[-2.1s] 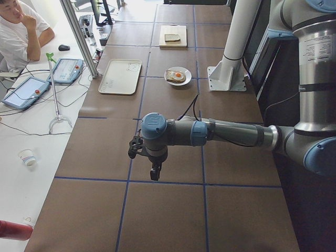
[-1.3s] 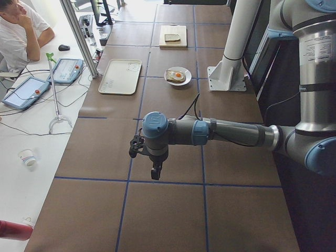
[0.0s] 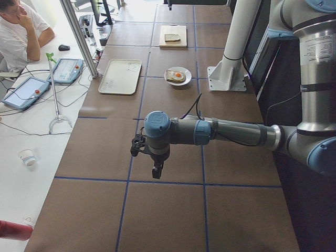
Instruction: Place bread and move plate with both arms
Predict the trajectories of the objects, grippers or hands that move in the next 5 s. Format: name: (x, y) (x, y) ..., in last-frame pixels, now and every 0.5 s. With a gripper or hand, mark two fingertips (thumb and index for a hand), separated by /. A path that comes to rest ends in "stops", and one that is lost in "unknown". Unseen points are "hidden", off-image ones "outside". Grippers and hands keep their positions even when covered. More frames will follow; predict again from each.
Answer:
robot's left gripper: (159, 175)/(164, 157) (159, 174)/(164, 155) (158, 171)/(163, 153) (158, 170)/(162, 152) (158, 169)/(162, 150) (157, 168)/(162, 150) (157, 168)/(161, 149) (157, 168)/(161, 149) stops
robot's right gripper: (171, 12)/(170, 8) (173, 22)/(172, 19) (174, 29)/(174, 27) (172, 33)/(172, 31) (171, 36)/(171, 34) stops

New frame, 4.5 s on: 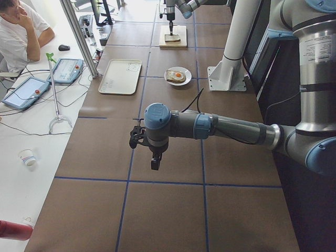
plain bread slice: (172, 38) (172, 37) (172, 41) (176, 54) (177, 63) (176, 71) stops
robot's left gripper: (157, 167)/(162, 148) (157, 165)/(161, 147) (157, 164)/(161, 146) (158, 162)/(162, 144) (158, 161)/(162, 143) (158, 161)/(162, 143) (158, 159)/(163, 141) (158, 158)/(163, 140) (158, 158)/(163, 140) (161, 146)/(164, 128) (163, 121)/(165, 106)
robot's right gripper: (172, 37)/(172, 36) (171, 36)/(171, 36) (171, 35)/(171, 35) (175, 48)/(175, 48) (180, 65)/(180, 65) (178, 70)/(178, 70) (176, 69)/(176, 69) (177, 70)/(177, 70) (177, 70)/(176, 69) (174, 60)/(174, 59) (169, 47)/(171, 45)

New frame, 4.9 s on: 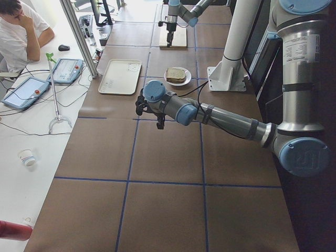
robot's left gripper: (163, 125)/(165, 109) (167, 105)/(167, 91) (169, 97)/(168, 84) (180, 94)/(177, 82) (182, 89)/(180, 78) (181, 86)/(180, 78) (181, 87)/(180, 81) (181, 87)/(180, 82) (181, 86)/(180, 81) (180, 85)/(180, 82) (180, 81)/(180, 80)
robot's right gripper: (169, 49)/(171, 47) (168, 40)/(170, 38) (169, 36)/(170, 34) stops

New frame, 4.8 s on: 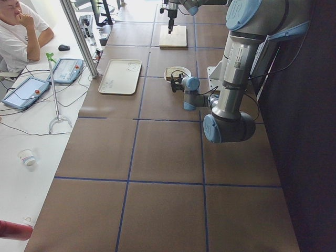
plain bread slice: (175, 72) (163, 69) (151, 65) (139, 61) (125, 66) (118, 70) stops
white round plate: (177, 75) (165, 71) (153, 68) (141, 64) (128, 69) (120, 72) stops
toast with fried egg: (175, 75) (163, 71) (151, 68) (139, 64) (126, 69) (118, 73) stops
person's hand: (16, 18)/(17, 12) (16, 18)/(17, 12) (16, 18)/(16, 12) (15, 18)/(16, 12) (15, 18)/(15, 12) (14, 18)/(15, 12) (15, 18)/(15, 12) (14, 18)/(15, 12) (14, 18)/(14, 12) (11, 19)/(12, 14) (9, 20)/(11, 16)
robot's left gripper: (180, 83)/(180, 82) (180, 78)/(180, 77) (169, 70)/(169, 69) (147, 69)/(147, 68) (132, 74)/(131, 73) (126, 76)/(126, 76) (126, 77)/(125, 77) (130, 80)/(128, 78) (135, 82)/(131, 74) (134, 86)/(131, 74) (117, 106)/(118, 92)
robot's right gripper: (170, 35)/(172, 33) (170, 35)/(172, 33) (171, 34)/(172, 31) (169, 28)/(171, 27) (169, 26)/(170, 25) (168, 26)/(170, 24) (168, 25)/(170, 24) (168, 25)/(170, 24) (168, 25)/(170, 24) (165, 21)/(167, 20) (163, 17)/(164, 14)

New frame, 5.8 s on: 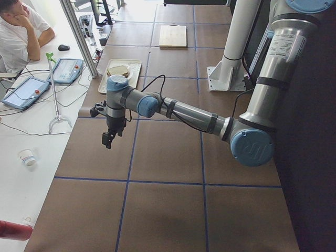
person's hand: (13, 19)/(15, 15) (15, 19)/(19, 15) (16, 19)/(21, 14) (16, 19)/(21, 14) (15, 18)/(18, 14) (12, 19)/(14, 15) (10, 20)/(12, 16) (11, 23)/(12, 20) (12, 25)/(12, 23) stops
robot's left gripper: (110, 149)/(121, 138) (124, 172)/(135, 155) (138, 177)/(144, 158) (153, 176)/(157, 157) (158, 180)/(160, 161) (156, 179)/(159, 160) (153, 178)/(157, 159) stops

